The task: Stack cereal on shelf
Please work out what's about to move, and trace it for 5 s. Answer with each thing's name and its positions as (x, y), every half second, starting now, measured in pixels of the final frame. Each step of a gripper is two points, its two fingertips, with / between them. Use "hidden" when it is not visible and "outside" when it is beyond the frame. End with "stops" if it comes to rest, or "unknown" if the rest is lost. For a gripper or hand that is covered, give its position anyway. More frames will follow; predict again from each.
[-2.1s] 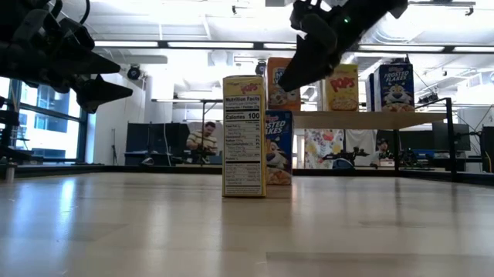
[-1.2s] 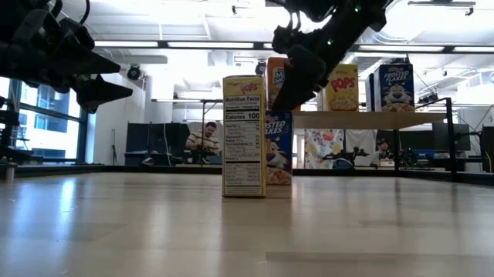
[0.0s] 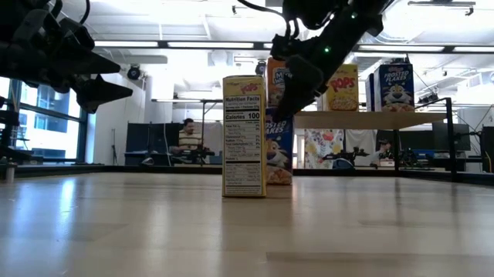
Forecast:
blue Frosted Flakes box: (269, 147) (308, 127) (354, 92) (374, 86) (395, 81) (411, 76) (409, 77) (407, 77) (406, 78) (404, 80) (402, 81)
robot's right gripper: (275, 119)/(278, 119) (308, 100)/(309, 102) (351, 69)/(349, 72) (391, 55)/(387, 57) (413, 59)/(408, 58) (414, 54)/(409, 51) (413, 54)/(408, 50) (411, 53)/(407, 49) (410, 56)/(407, 52) (404, 60)/(402, 56) (405, 63)/(403, 58)

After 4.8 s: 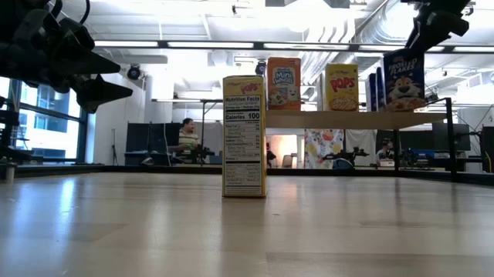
robot's right gripper: (405, 60)/(403, 56) (403, 64)/(401, 59) (403, 64)/(401, 59) (404, 65)/(402, 59) (405, 65)/(404, 58) (406, 64)/(405, 57) (408, 48)/(411, 49) (403, 61)/(411, 64) (405, 74)/(417, 72) (404, 79)/(417, 76) (403, 81)/(417, 77)

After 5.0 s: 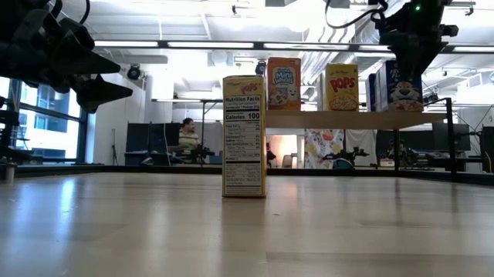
robot's right gripper: (403, 81)/(417, 77) (404, 81)/(417, 78) (396, 62)/(407, 62) (363, 24)/(367, 33) (352, 30)/(349, 43) (374, 37)/(365, 54) (392, 37)/(378, 55) (398, 45)/(381, 63) (399, 57)/(382, 71) (394, 68)/(379, 78) (394, 67)/(379, 78)

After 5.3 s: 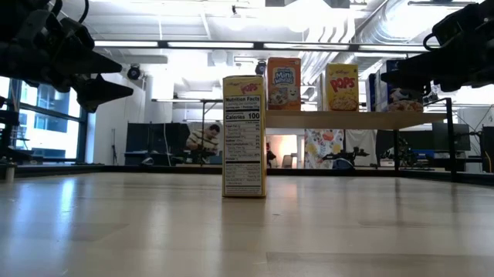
robot's left gripper: (133, 92)/(123, 71) (138, 73)/(131, 48) (143, 32)/(136, 6) (177, 28)/(183, 2) (203, 46)/(218, 21) (217, 83)/(238, 59) (219, 79)/(247, 64) (221, 75)/(253, 55) (232, 96)/(267, 77) (235, 107)/(272, 90) (232, 118)/(270, 102)

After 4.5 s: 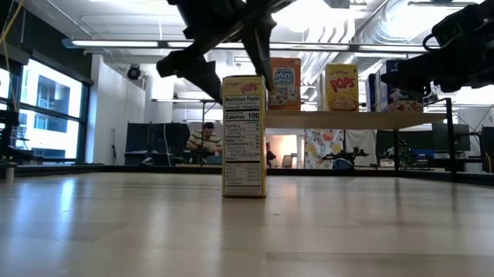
yellow Pops cereal box: (244, 136) (240, 136) (240, 135) (263, 123) (283, 108) (294, 97) (288, 116) (283, 128) (281, 140) (286, 146) (291, 147)
robot's left gripper: (235, 107)/(272, 90) (232, 118)/(270, 102) (241, 115)/(264, 105) (263, 106)/(279, 97) (302, 70)/(311, 63) (301, 77)/(305, 74) (295, 96)/(299, 93) (289, 111)/(293, 109) (288, 120)/(293, 118) (287, 121)/(294, 118) (283, 118)/(291, 113)

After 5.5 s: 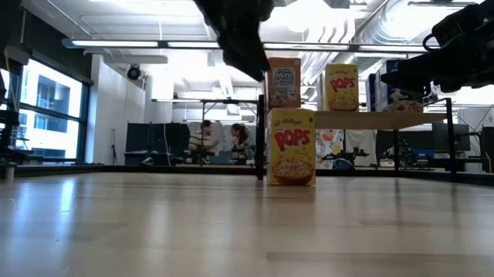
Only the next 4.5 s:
robot's left gripper: (262, 81)/(268, 73) (220, 48)/(218, 33) (176, 52)/(166, 36) (147, 67)/(133, 53) (135, 69)/(118, 59) (132, 80)/(113, 71) stops
robot's right gripper: (394, 69)/(379, 80) (394, 69)/(379, 80) (394, 69)/(379, 80) (394, 69)/(379, 80) (394, 69)/(379, 80) (394, 69)/(379, 80) (394, 69)/(379, 80) (394, 69)/(379, 80) (390, 54)/(377, 65) (377, 11)/(370, 24)

